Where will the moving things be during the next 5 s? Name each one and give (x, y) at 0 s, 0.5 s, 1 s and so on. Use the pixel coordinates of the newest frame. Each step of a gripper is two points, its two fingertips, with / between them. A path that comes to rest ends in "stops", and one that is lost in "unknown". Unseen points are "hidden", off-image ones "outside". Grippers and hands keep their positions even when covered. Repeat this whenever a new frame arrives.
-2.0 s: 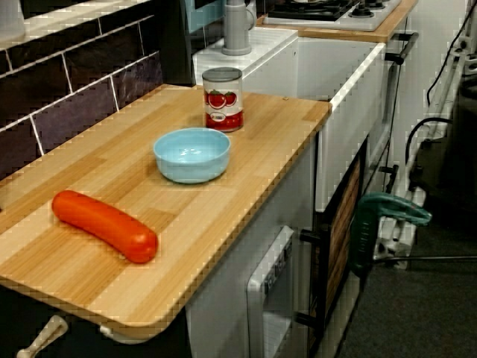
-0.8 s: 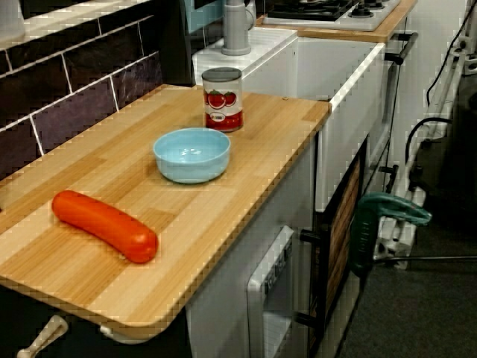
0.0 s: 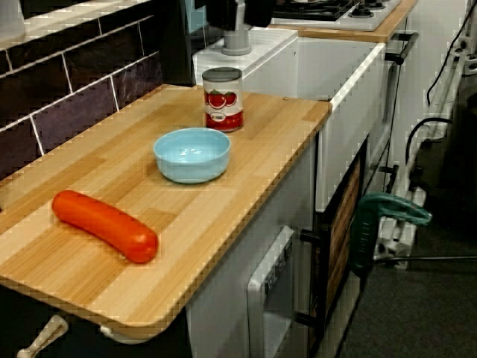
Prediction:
tomato can: (223, 100) (223, 100) (223, 100) (223, 100) (223, 100) (223, 100) (223, 100) (220, 101) (207, 108) (183, 119) (151, 133)
black robot gripper: (224, 29)/(257, 25) (234, 25)/(266, 20) (245, 20)/(275, 15) (253, 24)/(281, 18) (251, 59)/(276, 53) (249, 78)/(271, 71) (245, 84)/(267, 77) (240, 92)/(261, 83) (227, 102)/(249, 94) (202, 109)/(225, 100) (169, 115)/(194, 104)

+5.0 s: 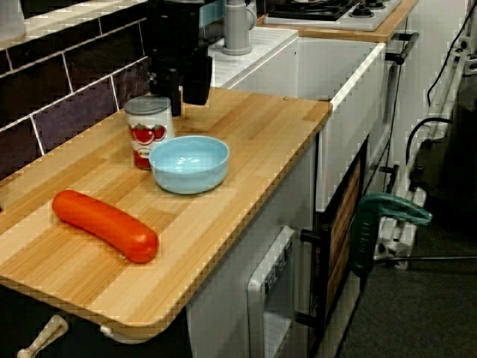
tomato can: (151, 133) (149, 134) (147, 136) (147, 136) (147, 136) (147, 136) (154, 133) (167, 127) (196, 111) (208, 105) (220, 100)
black robot gripper: (169, 115)/(194, 104) (164, 91)/(191, 81) (159, 68)/(188, 57) (122, 83)/(153, 70) (94, 130)/(125, 115) (65, 177)/(97, 160) (74, 177)/(105, 160) (96, 163)/(127, 145) (135, 137)/(163, 122) (159, 123)/(185, 109) (180, 113)/(204, 101)

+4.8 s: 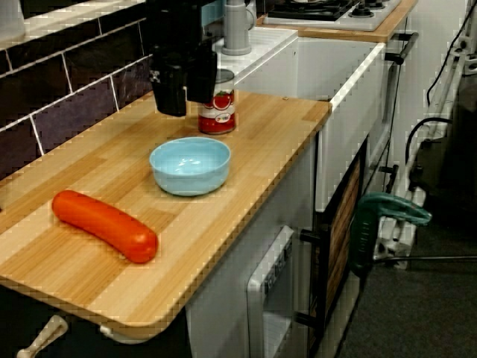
tomato can: (215, 101) (226, 98) (237, 94) (241, 92) (241, 92) (241, 92) (240, 92) (237, 92) (221, 91) (205, 90) (200, 90)
black robot gripper: (174, 115)/(198, 102) (188, 111)/(213, 98) (203, 106)/(227, 94) (222, 105)/(245, 93) (244, 105)/(267, 95) (267, 105)/(288, 96) (272, 107)/(293, 99) (251, 112)/(272, 103) (229, 111)/(250, 101) (212, 109)/(234, 99) (215, 107)/(237, 96)

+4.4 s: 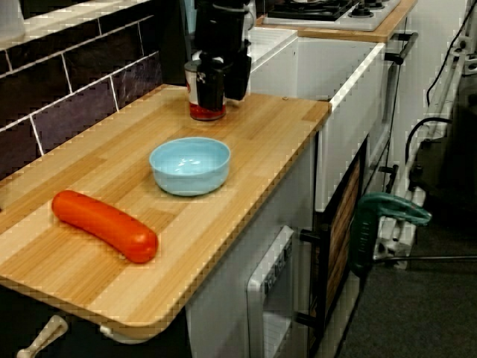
tomato can: (206, 90) (201, 90) (197, 90) (192, 90) stops
light blue bowl: (190, 166) (190, 166) (190, 166) (190, 166) (190, 166) (190, 166) (188, 168) (184, 155) (179, 131) (173, 77) (166, 23)
black robot gripper: (212, 110)/(233, 99) (214, 108)/(237, 97) (217, 105)/(240, 94) (220, 103)/(244, 92) (215, 127)/(240, 114) (208, 153)/(233, 140) (199, 161)/(223, 148) (197, 148)/(216, 137) (199, 120)/(210, 113) outside outside

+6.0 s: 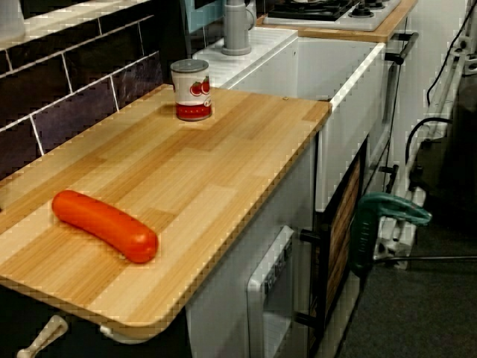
light blue bowl: hidden hidden (157, 63) (165, 91) (180, 139) (185, 160) (182, 163) stops
black robot gripper: outside outside (178, 53)/(192, 48) (187, 83)/(199, 77) (201, 132)/(212, 126) (200, 152)/(216, 144) (188, 153)/(214, 141) (178, 148)/(211, 134) (165, 135)/(203, 118) (144, 136)/(187, 114) (113, 173)/(155, 147)

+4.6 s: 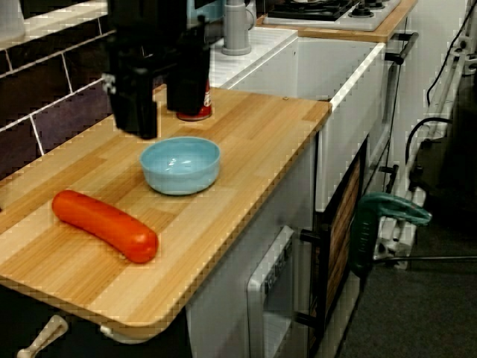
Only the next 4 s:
red toy sausage: (106, 225) (106, 225) (106, 225) (107, 223) (110, 213) (114, 203) (135, 175) (161, 142) (182, 123)
black robot gripper: (140, 136)/(183, 113) (106, 182)/(148, 156) (85, 216)/(126, 188) (85, 227)/(124, 203) (93, 225)/(129, 202) (101, 222)/(133, 201) (124, 193)/(153, 175) (150, 157)/(177, 142) (172, 137)/(198, 124)

